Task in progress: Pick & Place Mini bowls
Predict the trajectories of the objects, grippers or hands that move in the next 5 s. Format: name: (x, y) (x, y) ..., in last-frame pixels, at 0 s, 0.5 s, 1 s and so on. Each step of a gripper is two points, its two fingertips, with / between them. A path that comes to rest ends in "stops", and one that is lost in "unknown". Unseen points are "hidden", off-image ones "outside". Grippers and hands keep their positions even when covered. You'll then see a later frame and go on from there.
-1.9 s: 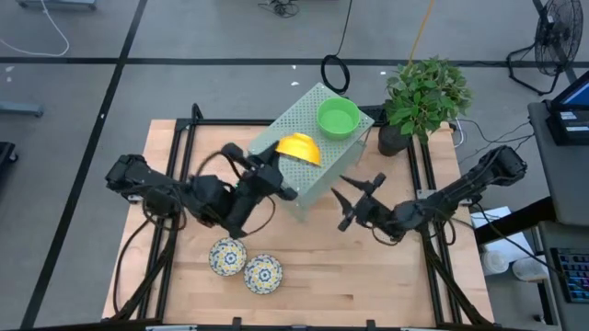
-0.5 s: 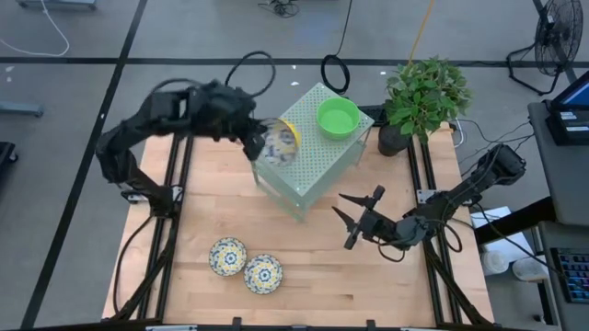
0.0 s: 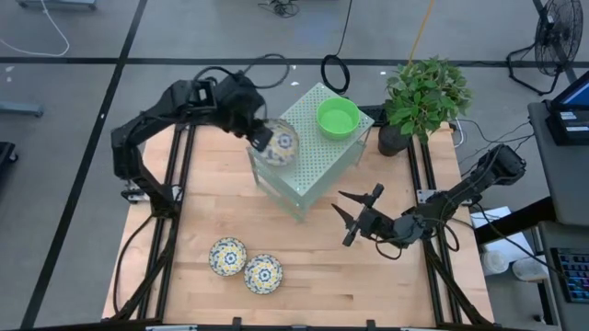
yellow patterned mini bowl: (277, 143) (286, 150) (296, 155) (305, 151) stops
robot's left gripper: (266, 133)/(266, 133) (282, 147)/(283, 148) (286, 145)/(287, 147) (286, 140)/(292, 148) (283, 133)/(289, 145) (246, 206)/(247, 218) (227, 230)/(229, 237) (218, 234)/(222, 240) stops

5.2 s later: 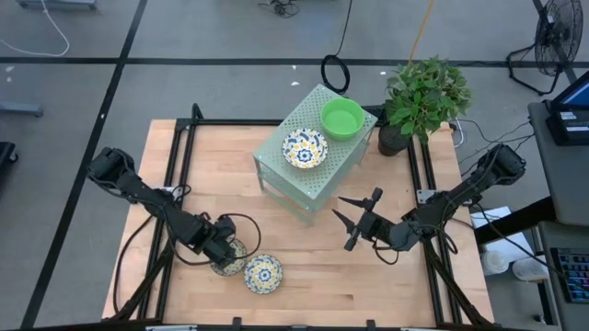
yellow patterned mini bowl: (227, 257) (233, 256) (236, 240) (250, 214) (266, 161) (280, 148) (293, 145) (303, 144) stops
robot's left gripper: (220, 239)/(223, 244) (224, 240)/(224, 240) (230, 224)/(230, 225) (247, 201)/(247, 201) (256, 143)/(256, 143) (291, 136)/(291, 136) (291, 127)/(292, 127) (294, 136)/(294, 136) (291, 134)/(296, 138) (292, 125)/(296, 131) (270, 160)/(270, 168)

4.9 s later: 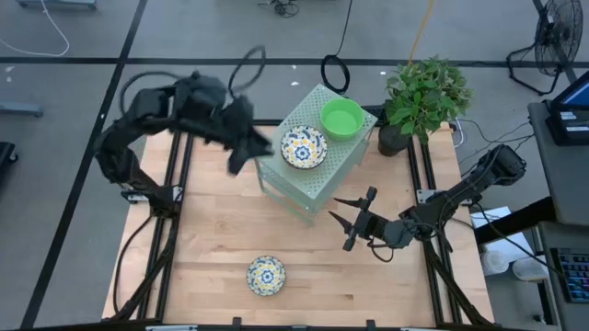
yellow patterned mini bowl: (266, 276) (266, 276) (266, 276) (266, 276) (266, 276) (262, 270) (258, 264) (253, 257) (250, 246) (247, 243) (259, 244)
robot's left gripper: (275, 142)/(276, 150) (249, 225)/(248, 234) (252, 245)/(252, 253) (258, 252)/(258, 260) (257, 253)/(258, 260) (260, 259)/(260, 266) (257, 257)/(257, 264) (248, 242)/(250, 248) (242, 234)/(245, 240) (238, 232)/(242, 238) (247, 235)/(250, 241)

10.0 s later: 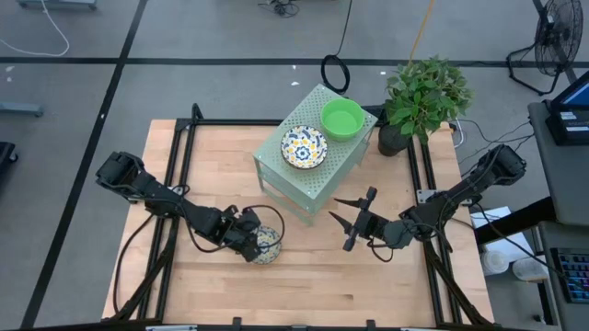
yellow patterned mini bowl: (262, 245) (262, 245) (263, 245) (264, 245) (267, 248) (267, 248) (267, 248) (267, 248) (267, 248) (266, 249) (264, 257)
robot's left gripper: (254, 229)/(257, 236) (253, 230)/(257, 236) (251, 233)/(256, 237) (247, 233)/(252, 238) (256, 235)/(260, 240) (257, 230)/(261, 235) (258, 229)/(262, 234) (258, 229)/(261, 235) (256, 233)/(260, 238) (254, 235)/(255, 236) (261, 240)/(261, 240)
robot's right gripper: (329, 210)/(334, 199) (329, 210)/(334, 199) (329, 210)/(334, 199) (329, 210)/(334, 199) (329, 210)/(334, 199) (329, 210)/(334, 199) (326, 246)/(325, 234) (335, 268)/(330, 256) (330, 258)/(327, 246) stops

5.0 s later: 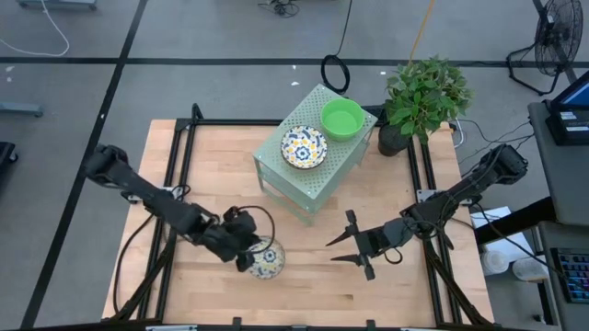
yellow patterned mini bowl: (264, 257) (272, 212) (284, 140) (293, 142) (302, 145) stops
robot's left gripper: (261, 239)/(261, 240) (265, 190)/(265, 190) (287, 119)/(287, 119) (290, 126)/(290, 126) (290, 129)/(291, 130) (288, 121)/(296, 129) (232, 122)/(238, 137) (248, 161)/(250, 179) (231, 180)/(228, 195) (231, 183)/(229, 199) (233, 185)/(231, 199)
robot's right gripper: (330, 258)/(327, 246) (328, 254)/(325, 242) (328, 254)/(325, 242) (329, 254)/(326, 242) (329, 254)/(326, 242) (329, 254)/(326, 242) (357, 247)/(352, 234) (384, 234)/(378, 222) (383, 232)/(378, 220) (386, 216)/(383, 205) (378, 212)/(377, 201)

